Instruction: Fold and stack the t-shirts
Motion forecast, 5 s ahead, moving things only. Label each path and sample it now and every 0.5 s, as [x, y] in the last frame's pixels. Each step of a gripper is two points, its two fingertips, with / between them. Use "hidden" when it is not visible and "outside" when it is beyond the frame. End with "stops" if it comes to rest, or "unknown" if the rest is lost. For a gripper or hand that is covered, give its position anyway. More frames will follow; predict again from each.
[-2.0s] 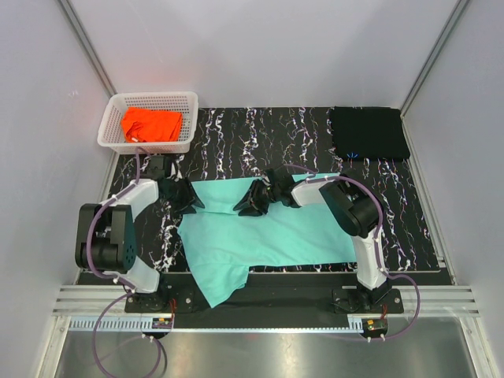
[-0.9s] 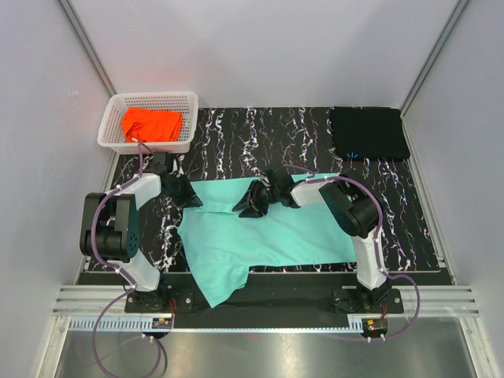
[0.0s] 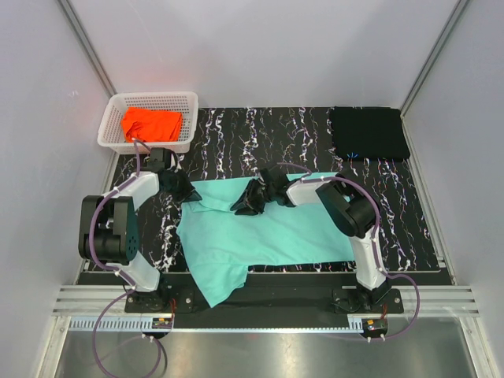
robot's left gripper: [201, 198]/[201, 198] [200, 200]/[200, 200] [199, 220]/[199, 220] [200, 227]/[200, 227] [201, 231]/[201, 231] [190, 217]/[200, 210] [191, 203]/[195, 200] [193, 184]/[195, 182] [182, 197]/[183, 197] [190, 184]/[193, 182] [193, 196]/[196, 194]
robot's right gripper: [232, 209]/[236, 213] [236, 214]/[236, 214] [238, 220]/[238, 220] [239, 220]/[239, 220] [243, 220]/[247, 222] [249, 216]/[255, 219] [250, 220]/[252, 221] [252, 222]/[255, 224] [304, 180]/[308, 185] [316, 176]/[324, 181] [338, 182]/[345, 188]

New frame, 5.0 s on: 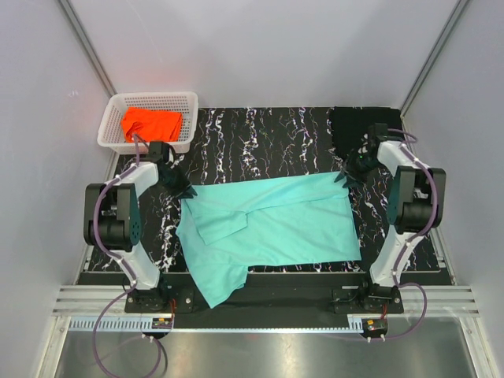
robot's left gripper: [193, 196]/[196, 194] [200, 196]/[206, 193] [199, 196]/[204, 192] [192, 194]/[198, 191] [191, 194]/[197, 190] [191, 194]/[197, 189] [180, 188]/[186, 184] [181, 195]/[185, 193] [184, 188]/[184, 188] [180, 186]/[180, 186] [169, 188]/[177, 183]
robot's right gripper: [335, 180]/[343, 186] [342, 190]/[347, 196] [339, 193]/[344, 199] [342, 197]/[342, 198] [344, 197]/[344, 197] [342, 195]/[348, 201] [320, 183]/[327, 188] [320, 188]/[327, 193] [319, 191]/[326, 196] [319, 192]/[326, 197] [321, 189]/[329, 195]

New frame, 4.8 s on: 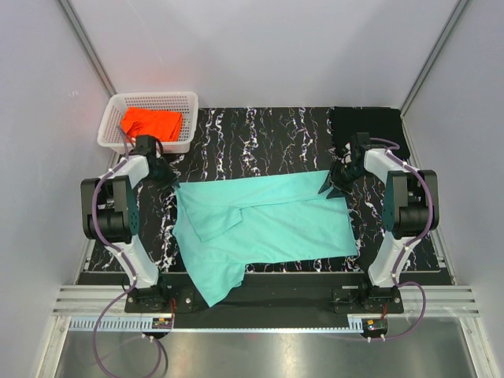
robot's left gripper: [174, 190]/[179, 186] [184, 188]/[192, 183] [181, 201]/[191, 195] [175, 194]/[181, 189] [181, 191]/[184, 189] [181, 189]/[182, 188] [181, 188]/[182, 188] [181, 188]/[181, 188] [178, 184]/[180, 183] [173, 188]/[181, 182] [199, 192]/[206, 188]
robot's right gripper: [319, 192]/[326, 197] [322, 181]/[330, 186] [322, 190]/[332, 195] [333, 188]/[341, 194] [340, 174]/[348, 179] [337, 174]/[345, 180] [335, 174]/[341, 178] [338, 173]/[338, 173] [335, 170]/[339, 173] [340, 172]/[347, 177] [330, 184]/[330, 184]

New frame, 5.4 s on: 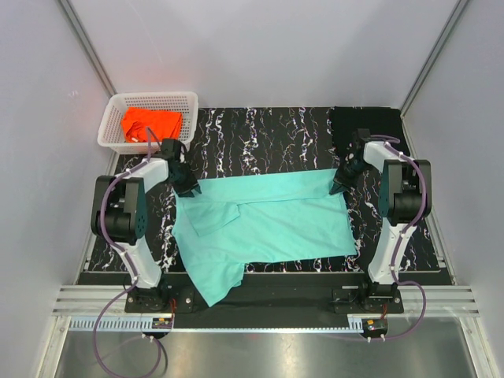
turquoise t-shirt: [258, 224] [254, 211] [257, 213] [257, 213] [257, 212] [258, 212] [259, 210] [259, 210] [259, 209] [260, 209] [262, 200]
robot's left gripper: [193, 196]/[200, 192] [184, 184]/[190, 180] [182, 202]/[192, 197] [193, 259]/[201, 253] [191, 271]/[198, 265] [194, 260]/[194, 260] [197, 246]/[197, 246] [198, 244]/[198, 244] [199, 241]/[199, 241] [198, 238]/[198, 238] [194, 211]/[194, 211]
robot's right gripper: [330, 193]/[330, 193] [323, 178]/[325, 179] [329, 180]/[341, 185] [327, 194]/[338, 201] [325, 204]/[335, 212] [336, 220]/[345, 228] [347, 232]/[352, 239] [348, 238]/[353, 244] [349, 239]/[350, 241] [350, 237]/[350, 237] [350, 212]/[350, 212]

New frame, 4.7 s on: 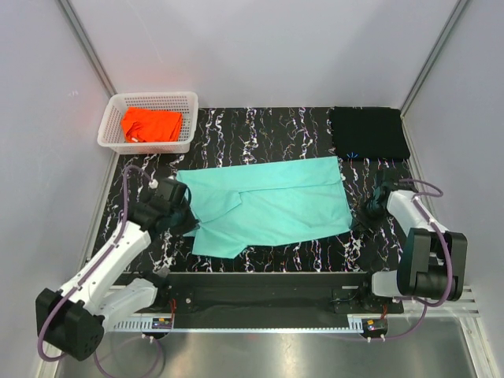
turquoise t-shirt: [261, 206] [264, 194] [265, 188] [264, 187] [263, 184] [261, 181] [262, 182] [262, 185] [263, 188] stops
robot's left gripper: [198, 226]/[198, 226] [187, 205]/[187, 205] [191, 193]/[191, 193] [188, 193]/[188, 193] [188, 187]/[188, 187] [184, 183]/[190, 180] [181, 187]/[186, 185] [184, 208]/[186, 207] [178, 213]/[183, 211] [210, 195]/[216, 194] [220, 195]/[225, 193]
robot's right gripper: [351, 227]/[351, 227] [348, 203]/[348, 203] [345, 186]/[345, 186] [340, 182]/[340, 182] [339, 180]/[339, 180] [338, 170]/[343, 174] [318, 172]/[324, 175] [318, 188]/[322, 190] [322, 203]/[329, 205] [292, 182]/[296, 184] [258, 195]/[258, 195]

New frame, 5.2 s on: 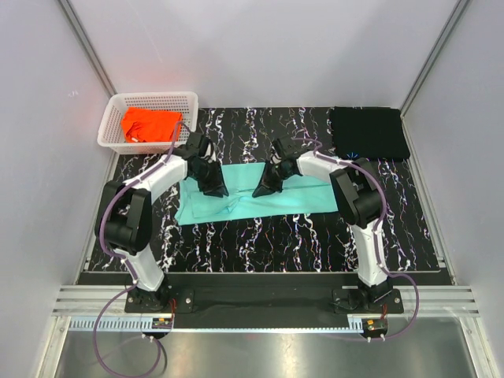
turquoise t-shirt: [263, 191] [263, 190] [264, 190] [267, 190] [269, 186] [276, 196] [279, 194] [267, 189] stops
robot's left gripper: [223, 196]/[228, 194] [230, 203]/[235, 202] [230, 211]/[235, 210] [227, 199]/[234, 196] [223, 201]/[231, 198] [230, 183]/[238, 182] [240, 156]/[247, 156] [239, 142]/[245, 140] [232, 137]/[241, 135] [243, 190]/[252, 189] [243, 244]/[247, 243]
robot's right gripper: [253, 196]/[253, 196] [247, 201]/[247, 201] [248, 198]/[249, 199] [291, 187]/[301, 191] [302, 202]/[313, 205] [293, 228]/[305, 230] [269, 226]/[281, 229] [230, 224]/[241, 229] [231, 215]/[243, 220] [282, 224]/[292, 227] [296, 235]/[298, 235]

